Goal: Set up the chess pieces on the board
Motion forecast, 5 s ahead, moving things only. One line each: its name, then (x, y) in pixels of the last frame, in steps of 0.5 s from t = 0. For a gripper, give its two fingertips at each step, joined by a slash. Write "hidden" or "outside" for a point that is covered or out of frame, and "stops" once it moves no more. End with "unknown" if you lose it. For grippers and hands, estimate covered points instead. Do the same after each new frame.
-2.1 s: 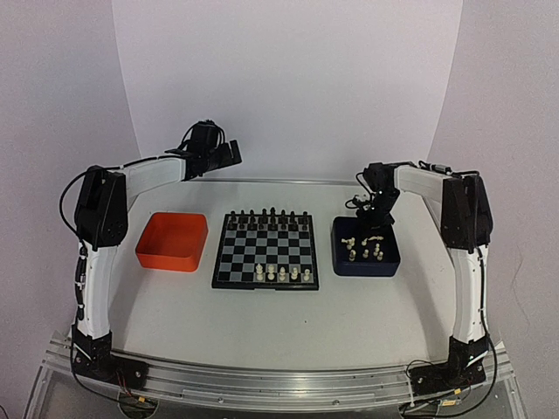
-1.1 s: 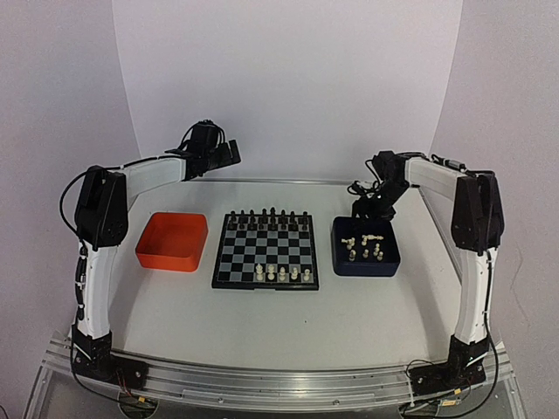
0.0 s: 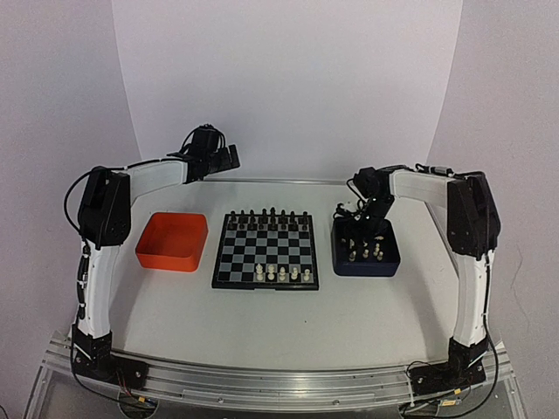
white bishop: (376, 237) hidden (376, 237) (376, 237) (376, 237) (376, 237) (376, 237) (376, 238) (375, 239) (376, 233) (368, 210)
white pawn: hidden hidden hidden (367, 237) (367, 237) (367, 237) (367, 237) (367, 236) (366, 234) (367, 227) (365, 200)
robot's left gripper: (207, 164)/(234, 156) (206, 163)/(234, 156) (205, 163)/(233, 155) (205, 163)/(233, 155) (205, 162)/(233, 154) (204, 162)/(232, 154) (204, 164)/(232, 156) (204, 168)/(231, 161) (202, 178)/(229, 171) (199, 176)/(226, 168) (223, 157)/(248, 151)
robot's right gripper: (350, 250)/(365, 241) (349, 256)/(364, 246) (350, 262)/(362, 250) (351, 251)/(363, 238) (363, 231)/(379, 224) (366, 227)/(379, 224) (373, 233)/(382, 229) (371, 235)/(378, 230) (370, 240)/(374, 236) (369, 236)/(371, 235) (374, 199)/(376, 198)

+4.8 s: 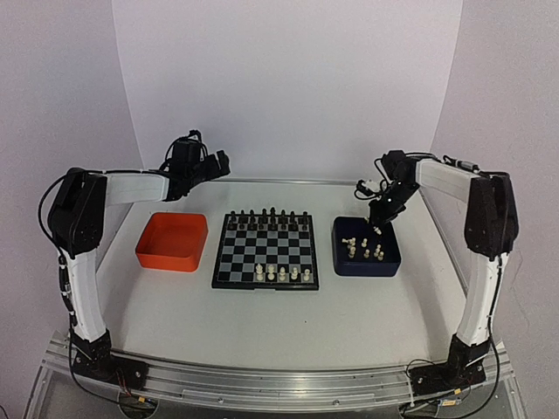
white bishop: (376, 229) (358, 188) (330, 170) (326, 171) (321, 172) (314, 183) (310, 189) (309, 192) (305, 195) (285, 213) (261, 221)
white pawn: (369, 221) (361, 176) (338, 160) (334, 160) (329, 161) (321, 172) (320, 180) (318, 184) (321, 191) hidden hidden
robot's left gripper: (200, 169)/(227, 160) (259, 160)/(278, 158) (302, 167)/(311, 166) (312, 177)/(317, 175) (317, 177)/(318, 177) (309, 189)/(310, 189) (303, 199)/(303, 200) (302, 203)/(302, 203) (300, 203)/(300, 203) (281, 222)/(282, 222) (254, 233)/(254, 233)
robot's right gripper: (371, 224)/(372, 223) (361, 182)/(363, 183) (334, 163)/(335, 165) (323, 161)/(324, 163) (324, 161)/(326, 163) (316, 165)/(329, 177) (324, 167)/(331, 178) (315, 177)/(318, 184) (324, 190)/(324, 190) (358, 207)/(359, 207) (375, 229)/(376, 229)

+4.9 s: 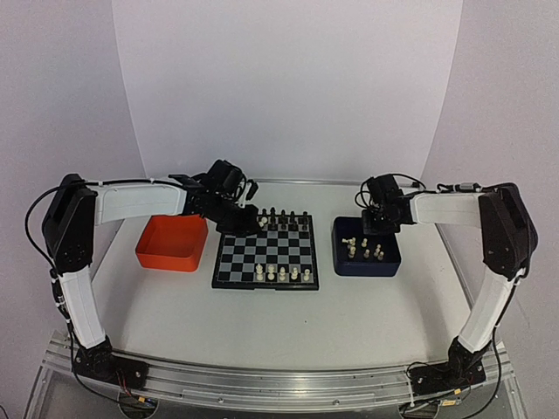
white bishop: (262, 223) (254, 217) (246, 234) (255, 241) (264, 235) (271, 227) (278, 218) (280, 192) (285, 176) stops
robot's left gripper: (258, 232)/(259, 232) (251, 219)/(252, 219) (244, 242)/(244, 242) (243, 254)/(244, 254) (272, 230)/(273, 230) (279, 231)/(279, 231) (278, 227)/(280, 226) (245, 196)/(271, 190) (262, 160)/(278, 152) (280, 166)/(289, 160) (286, 166)/(288, 165)
robot's right gripper: (373, 226)/(374, 226) (376, 236)/(378, 236) (369, 237)/(381, 237) (361, 223)/(381, 222) (313, 224)/(314, 206) (289, 231)/(287, 213) (286, 228)/(286, 226) (282, 200)/(283, 199) (285, 181)/(286, 181) stops

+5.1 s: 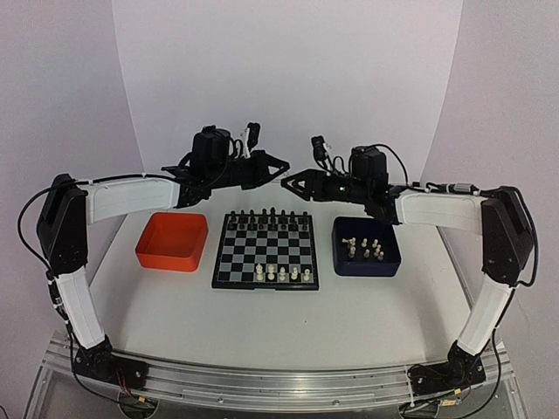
white bishop: (285, 174) (243, 221) hidden hidden hidden hidden hidden hidden hidden (247, 272) (247, 272)
robot's left gripper: (284, 168)/(286, 167) (238, 212)/(241, 213) (233, 249)/(236, 250) (240, 251)/(243, 251) (243, 261)/(245, 262) (246, 264)/(248, 265) (247, 264)/(249, 265) (243, 263)/(253, 267) (241, 255)/(255, 260) (221, 209)/(259, 209) (214, 194)/(248, 185)
robot's right gripper: (283, 183)/(293, 184) (311, 214)/(331, 211) (323, 222)/(345, 217) (326, 219)/(348, 215) (329, 219)/(351, 214) (330, 219)/(353, 214) (330, 219)/(353, 214) (331, 219)/(353, 214) (333, 222)/(355, 216) (339, 221)/(365, 213) (355, 225)/(382, 224)

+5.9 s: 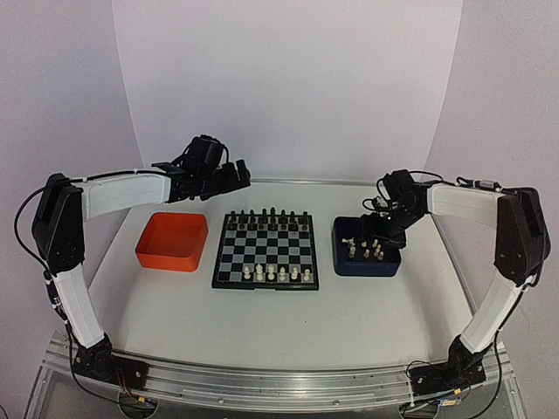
white knight: (352, 252) (352, 252) (352, 252) (352, 252) (352, 252) (354, 251) (359, 245) (352, 232) (327, 225) (317, 229) (319, 232)
robot's left gripper: (217, 186)/(248, 176) (223, 193)/(253, 185) (222, 203)/(252, 197) (224, 204)/(254, 198) (225, 204)/(255, 199) (226, 204)/(256, 199) (234, 204)/(263, 202) (280, 207)/(302, 222) (305, 207)/(314, 223) (312, 216)/(315, 224) (311, 223)/(313, 230)
robot's right gripper: (356, 240)/(381, 246) (351, 248)/(370, 254) (346, 249)/(358, 252) (348, 251)/(358, 253) (350, 250)/(358, 251) (353, 249)/(356, 250) (359, 237)/(362, 237) (356, 227)/(358, 228) (328, 220)/(330, 220) (319, 225)/(321, 225) (322, 227)/(324, 227)

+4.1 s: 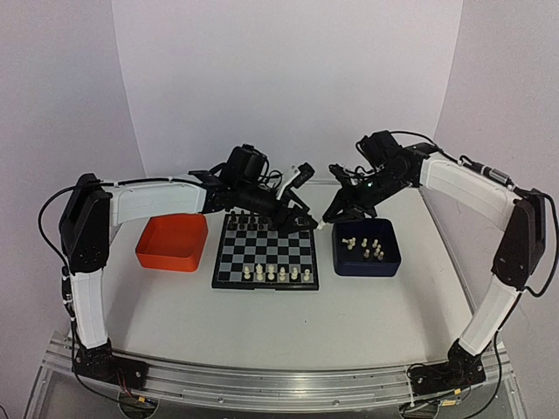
white knight: (322, 224) (315, 230) (320, 232) (318, 230) (316, 232) (313, 234) (311, 233) (306, 232) (285, 232) (262, 243) (239, 254)
robot's left gripper: (307, 210)/(315, 225) (313, 217)/(315, 225) (310, 224)/(312, 231) (313, 222)/(314, 228) (315, 222)/(316, 228) (313, 227)/(313, 235) (313, 230)/(313, 231) (306, 239)/(306, 241) (277, 224)/(278, 227) (236, 246)/(236, 249) (229, 262)/(230, 264)
robot's right gripper: (325, 219)/(327, 220) (319, 224)/(321, 225) (322, 228)/(324, 228) (321, 225)/(324, 226) (318, 227)/(320, 227) (316, 228)/(318, 229) (314, 227)/(316, 227) (308, 220)/(319, 223) (308, 219)/(329, 222) (308, 220)/(331, 223) (308, 232)/(332, 236)

